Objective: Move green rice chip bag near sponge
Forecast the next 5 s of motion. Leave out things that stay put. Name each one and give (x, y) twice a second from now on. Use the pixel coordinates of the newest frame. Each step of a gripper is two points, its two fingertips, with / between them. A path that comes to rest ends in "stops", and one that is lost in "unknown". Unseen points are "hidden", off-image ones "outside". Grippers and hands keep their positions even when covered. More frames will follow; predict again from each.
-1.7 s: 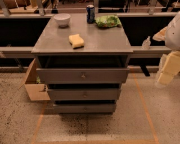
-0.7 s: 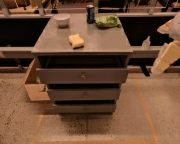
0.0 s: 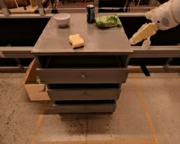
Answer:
robot gripper: (131, 43)/(132, 39) (120, 35)/(121, 32) (117, 31)/(118, 27) (116, 29)/(118, 26) (113, 32)/(115, 28) (106, 33)/(109, 27) (101, 31)/(104, 24) (97, 29)/(102, 21) (95, 28)/(103, 20) (94, 28)/(104, 19) (94, 28)/(104, 19)

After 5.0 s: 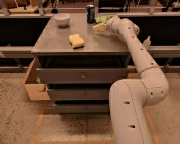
robot gripper: (94, 28)/(104, 19) (94, 27)/(104, 20) (95, 26)/(101, 22) (96, 25)/(99, 22) (97, 24)/(99, 22) (103, 20)/(105, 19) (106, 17)/(108, 16) (108, 17)/(110, 16) (108, 19)/(111, 17) (106, 21)/(112, 17) (101, 24)/(112, 17)

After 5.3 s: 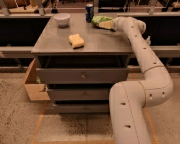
green rice chip bag: (105, 23) (105, 23) (105, 23) (103, 23) (103, 23) (107, 24) (107, 28) (105, 34) (102, 38) (97, 38) (93, 37)
yellow sponge: (76, 41) (76, 41) (76, 41) (76, 41) (76, 41) (76, 41) (76, 41) (76, 41) (76, 41) (76, 41) (73, 39)
robot gripper: (100, 25)/(111, 18) (99, 27)/(111, 20) (102, 26)/(110, 21) (106, 25)/(109, 23) (108, 25)/(110, 24) (113, 26)/(114, 24) (116, 27)/(117, 25) (115, 32)/(116, 30) (112, 35)/(114, 32) (108, 34)/(109, 32) (103, 33)/(104, 31)

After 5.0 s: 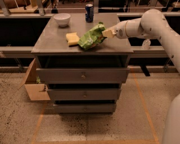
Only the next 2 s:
robot gripper: (103, 33)/(104, 31) (102, 32)/(103, 30) (99, 34)/(102, 30) (99, 34)/(103, 29) (109, 29)/(111, 27)

